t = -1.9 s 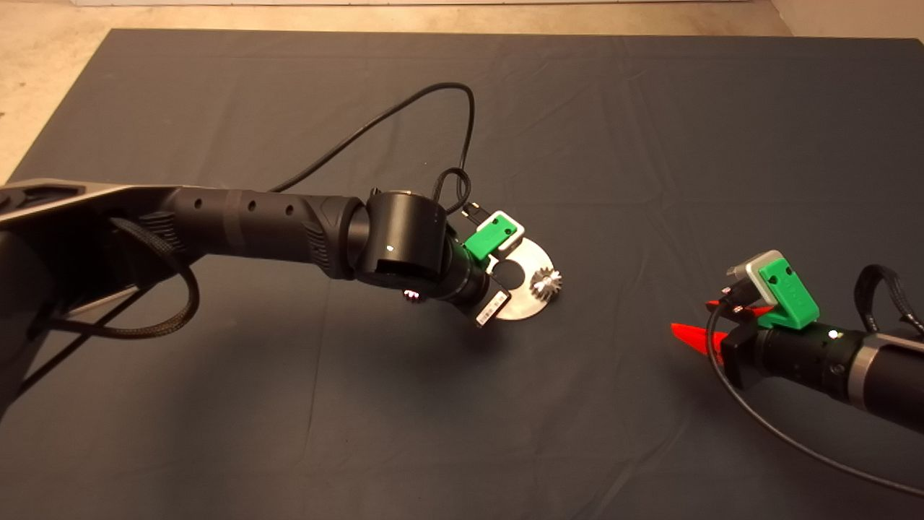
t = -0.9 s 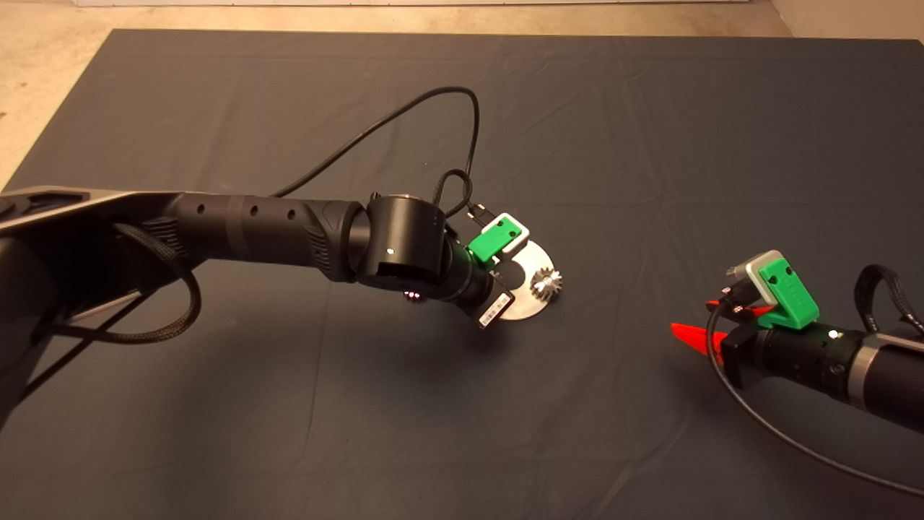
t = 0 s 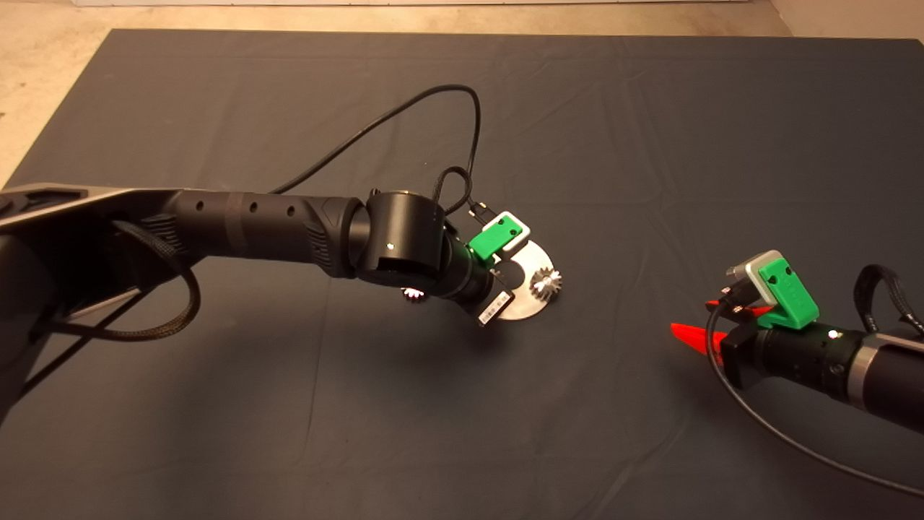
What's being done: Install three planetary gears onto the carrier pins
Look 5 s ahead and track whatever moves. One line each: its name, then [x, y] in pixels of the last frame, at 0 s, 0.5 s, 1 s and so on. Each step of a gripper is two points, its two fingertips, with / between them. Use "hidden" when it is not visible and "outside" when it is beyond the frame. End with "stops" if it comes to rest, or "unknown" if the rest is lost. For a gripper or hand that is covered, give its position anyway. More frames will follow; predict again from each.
robot's left gripper: [481, 286]/[493, 297] [479, 286]/[490, 297] [470, 286]/[481, 297] [470, 285]/[481, 297] [471, 286]/[482, 297] [470, 286]/[481, 298] [469, 288]/[480, 299] [462, 295]/[472, 306] stops

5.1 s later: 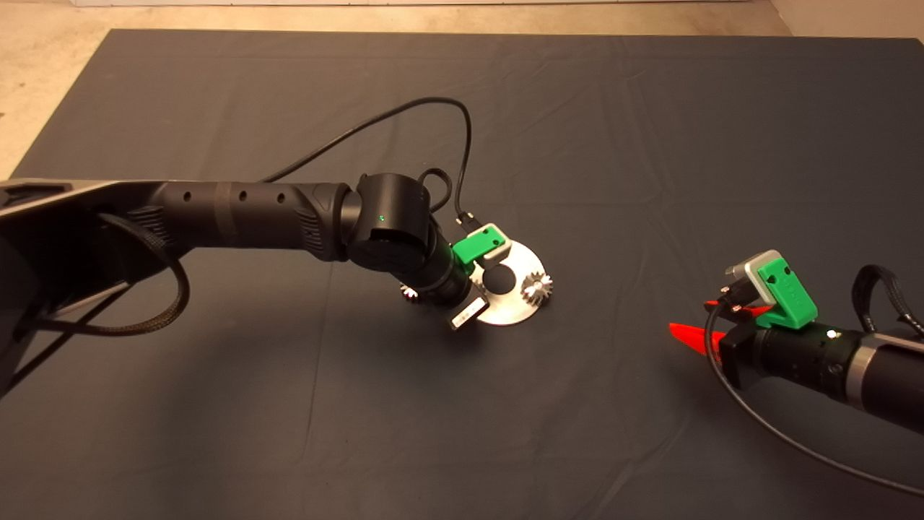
robot's left gripper: [455, 297]/[470, 313] [451, 297]/[468, 315] [440, 282]/[459, 303] [406, 269]/[428, 292] [394, 268]/[416, 290] [380, 266]/[404, 291] [385, 268]/[410, 292] [394, 266]/[419, 289] [394, 276]/[419, 300] stops

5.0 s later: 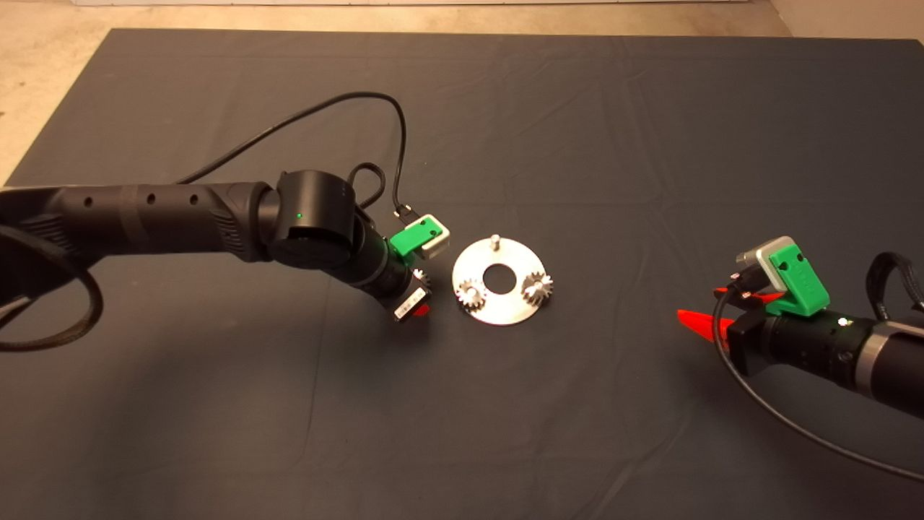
robot's left gripper: [397, 281]/[421, 305] [398, 273]/[421, 296] [401, 273]/[424, 296] [402, 273]/[425, 295] [405, 272]/[428, 294] [404, 277]/[426, 298] [409, 278]/[427, 295] [411, 279]/[425, 293] [412, 280]/[425, 292] [413, 281]/[423, 291] [409, 276]/[419, 286]

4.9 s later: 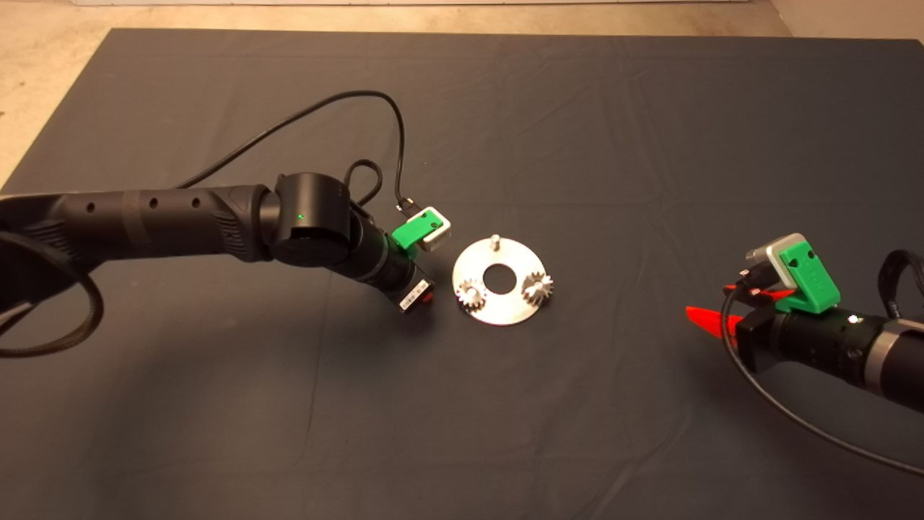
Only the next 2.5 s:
robot's left gripper: [413, 281]/[423, 291] [406, 231]/[415, 241] [421, 232]/[430, 241] [424, 237]/[433, 246] [450, 255]/[458, 265] [479, 264]/[487, 276]
robot's right gripper: [694, 305]/[726, 289] [693, 305]/[725, 289] [693, 302]/[728, 284] [700, 291]/[736, 273] [716, 346]/[750, 329] [752, 364]/[787, 348]

